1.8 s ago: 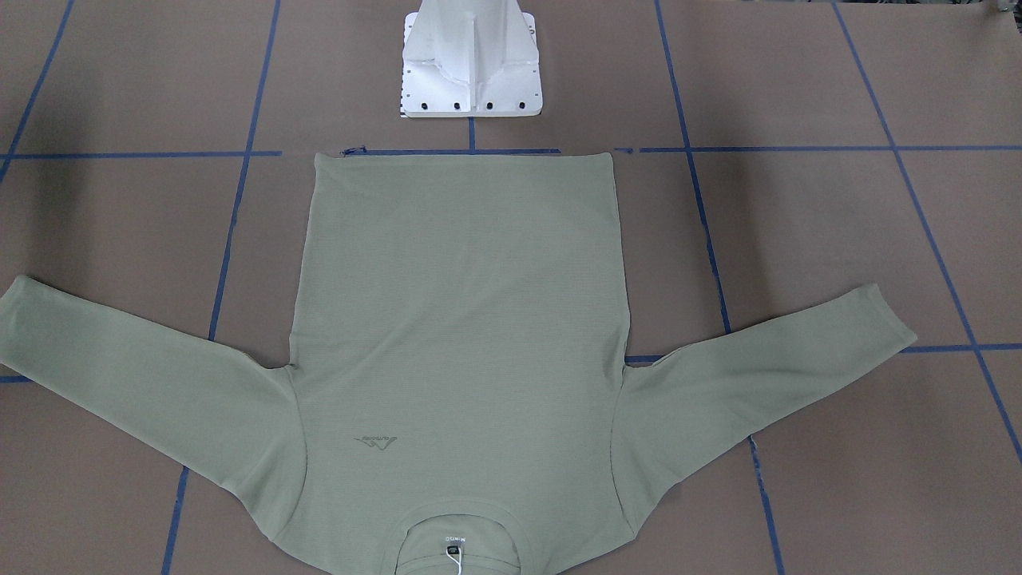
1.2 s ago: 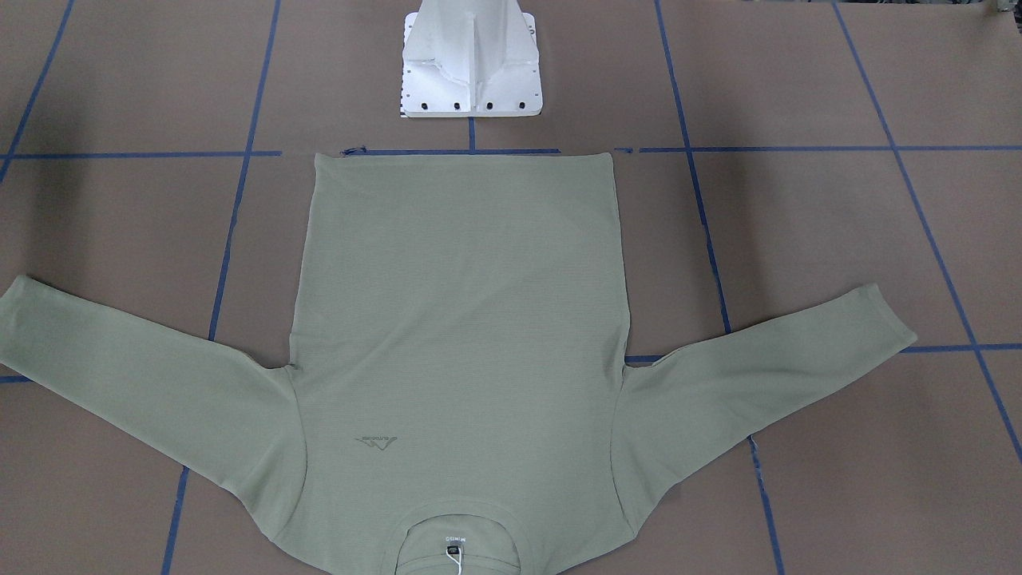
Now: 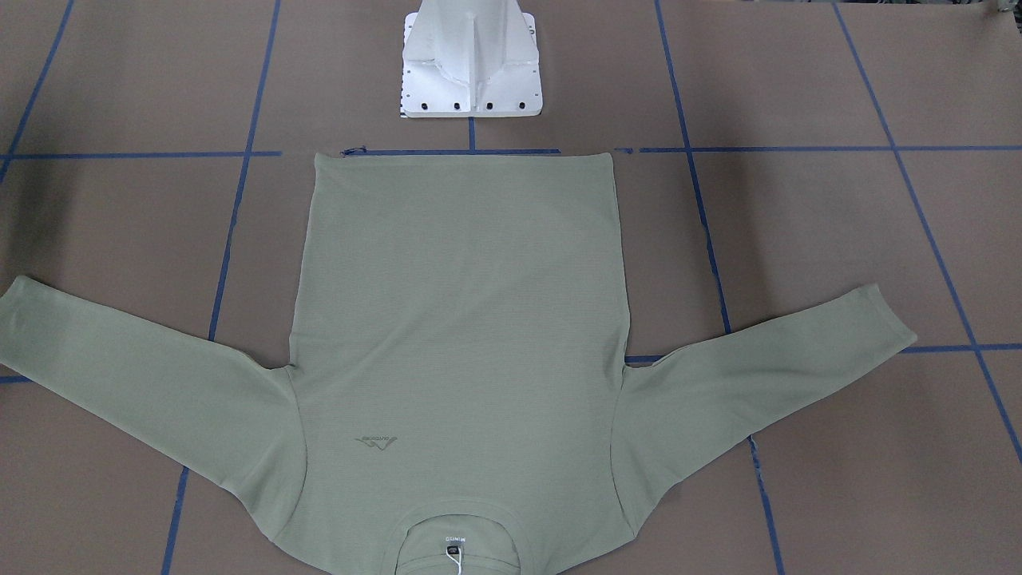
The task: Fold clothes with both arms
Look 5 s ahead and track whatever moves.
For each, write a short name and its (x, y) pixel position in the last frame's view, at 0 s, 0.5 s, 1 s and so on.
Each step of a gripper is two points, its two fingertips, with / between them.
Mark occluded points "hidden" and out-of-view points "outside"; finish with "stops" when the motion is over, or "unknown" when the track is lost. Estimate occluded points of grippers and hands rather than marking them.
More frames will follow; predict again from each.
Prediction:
green long-sleeved shirt: (452, 374) (452, 374) (452, 374) (452, 374) (452, 374) (452, 374) (459, 375) (470, 376) (484, 377) (494, 376) (498, 375)
robot's right gripper: outside outside outside outside outside outside outside (118, 309)/(116, 309) (362, 308)/(361, 308) (555, 302)/(554, 302) (603, 331)/(601, 331)

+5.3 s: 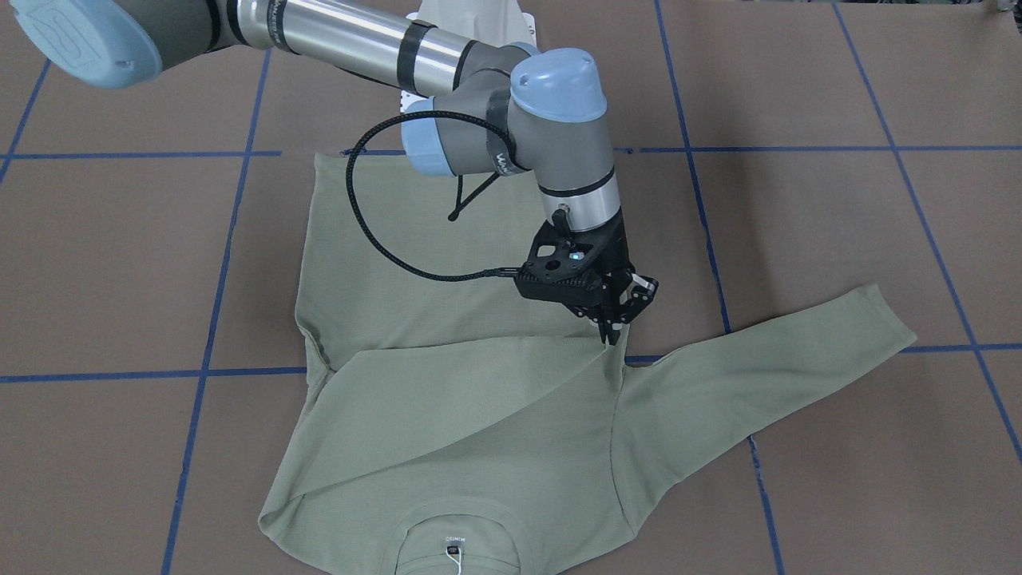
robot's left gripper: outside outside outside outside/(985, 220) (979, 285)/(928, 274) (952, 310)/(908, 302) (936, 321)/(901, 315) (919, 326)/(888, 321) (906, 331)/(877, 326) stops
robot's right gripper: (613, 340)/(612, 340) (626, 357)/(625, 356) (645, 357)/(613, 353) (628, 350)/(563, 342) (451, 359)/(395, 348) (291, 347)/(242, 336) (252, 335)/(205, 323) stops

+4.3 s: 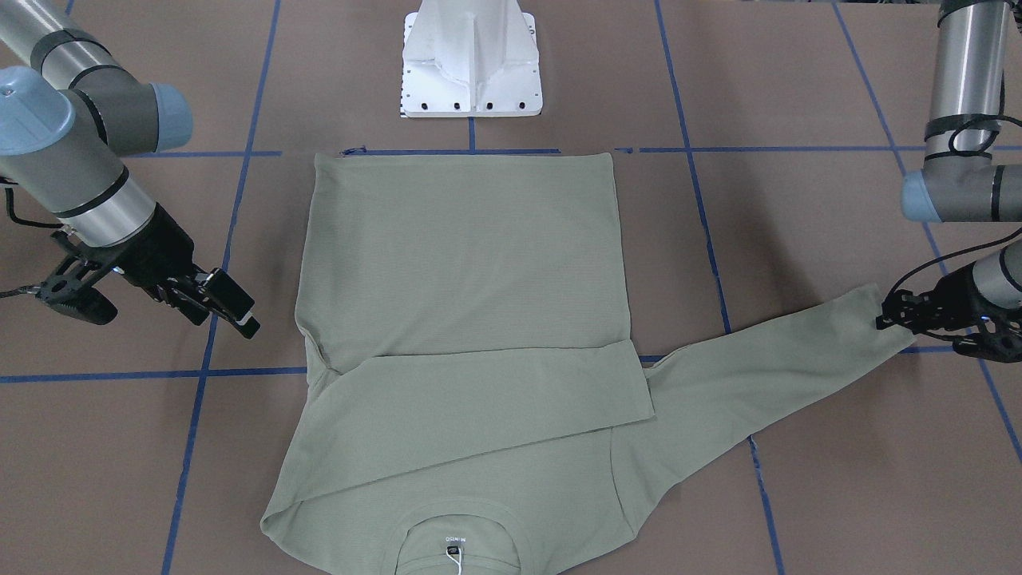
green long-sleeved shirt: (498, 375) (497, 375) (496, 375) (495, 375) (485, 375) (474, 374) (467, 373) stops
robot's left gripper: (905, 331)/(876, 326) (903, 332)/(877, 326) (896, 336)/(891, 334) (869, 330)/(868, 330) (694, 300)/(693, 300) (469, 315)/(468, 315) (340, 335)/(338, 335) (336, 347)/(332, 347) (346, 327)/(304, 325) (445, 300)/(395, 293) (551, 281)/(509, 273)
robot's right gripper: (255, 333)/(208, 322) (255, 333)/(208, 321) (255, 333)/(208, 321) (250, 330)/(203, 319) (186, 319)/(138, 312) (116, 300)/(69, 297) (94, 295)/(48, 292) (88, 295)/(43, 291) (93, 294)/(49, 290) (223, 261)/(183, 254) (346, 194)/(307, 186)

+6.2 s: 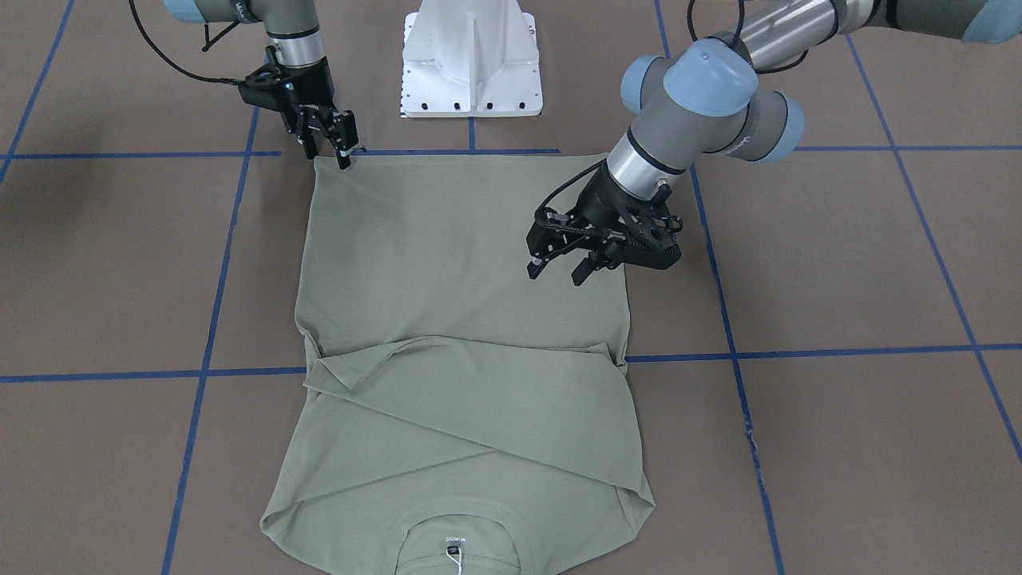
green long-sleeved shirt: (463, 372) (463, 372) (463, 372) (463, 372) (463, 372) (463, 372) (463, 372) (463, 372) (463, 372) (463, 366) (464, 352)
robot's left gripper: (570, 284)/(529, 277) (572, 286)/(531, 280) (572, 287)/(531, 280) (577, 287)/(537, 280) (598, 264)/(562, 265) (619, 194)/(588, 196) (615, 170)/(586, 175) (611, 168)/(588, 173) (611, 165)/(588, 170) (607, 166)/(594, 169) (594, 149)/(593, 149)
robot's right gripper: (346, 169)/(315, 160) (341, 167)/(313, 158) (336, 168)/(318, 162) (330, 163)/(329, 162) (334, 156)/(333, 155) (334, 155)/(333, 154) (335, 154)/(334, 154) (336, 154)/(335, 153) (337, 153)/(336, 152) stops

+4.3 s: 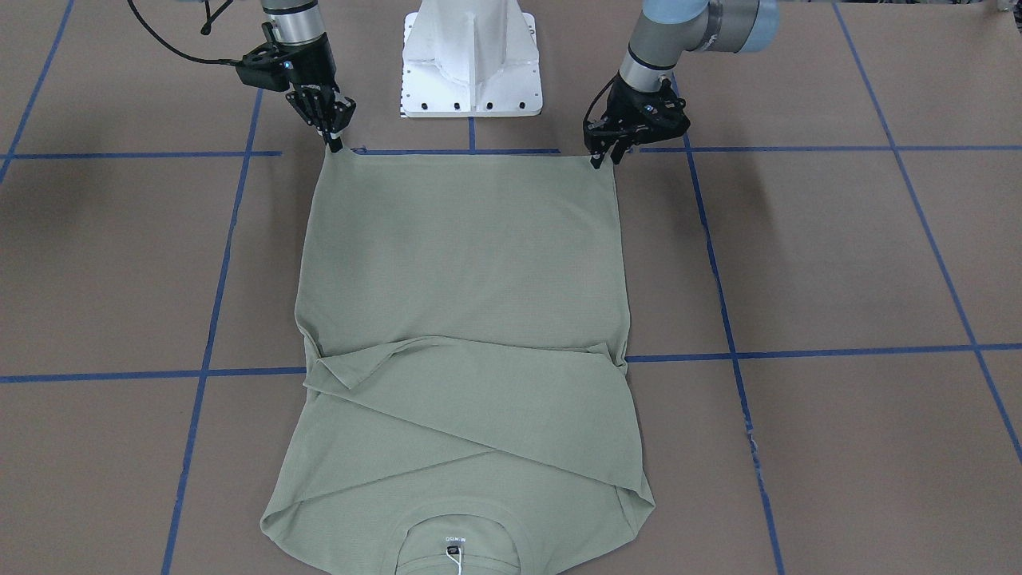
green long-sleeved shirt: (463, 372) (464, 357) (465, 344) (467, 348) (468, 352) (471, 362) (474, 385) stops
robot's left gripper: (610, 165)/(590, 169) (599, 163)/(598, 163) (588, 103)/(586, 104) (587, 71)/(585, 71) (597, 106)/(595, 106) (619, 204)/(618, 205) (656, 300)/(654, 300) (655, 372)/(654, 372) (662, 403)/(661, 404) (667, 410)/(666, 410) (667, 411)/(660, 413)
robot's right gripper: (338, 152)/(337, 152) (339, 151)/(338, 151) (325, 117)/(324, 116) (312, 97)/(311, 96) (335, 141)/(334, 140) (318, 212)/(316, 212) (290, 335)/(288, 334) (293, 424)/(291, 423) (288, 462)/(287, 461) (279, 473)/(277, 472) (301, 468)/(286, 459)

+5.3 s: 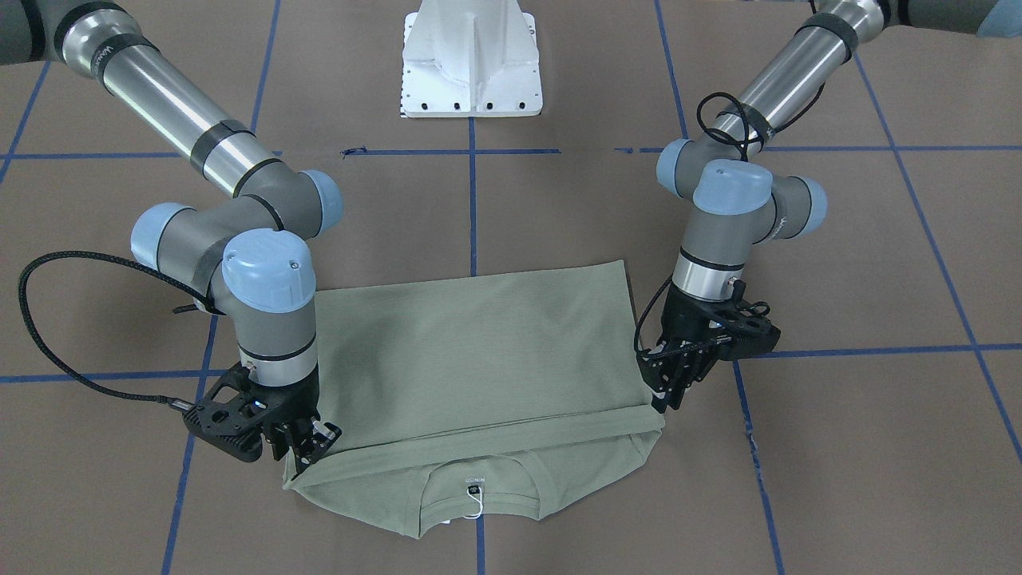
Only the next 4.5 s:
green long-sleeved shirt: (471, 393) (471, 393) (471, 393) (471, 393) (471, 393) (470, 393) (466, 386) (441, 345) (417, 305) (396, 268)
robot's left gripper: (671, 412)/(658, 416) (675, 417)/(662, 420) (676, 416)/(662, 419) (676, 416)/(662, 419) (676, 416)/(663, 419) (676, 416)/(662, 419) (676, 416)/(662, 419) (653, 397)/(639, 399) (605, 330)/(591, 331) (590, 304)/(576, 303)
robot's right gripper: (306, 455)/(283, 443) (288, 372)/(253, 358) (307, 329)/(277, 312) (313, 322)/(284, 305) (316, 316)/(287, 300) (310, 313)/(287, 300) (300, 300)/(299, 299) (293, 216)/(292, 216) (309, 138)/(308, 138) (319, 105)/(318, 104)

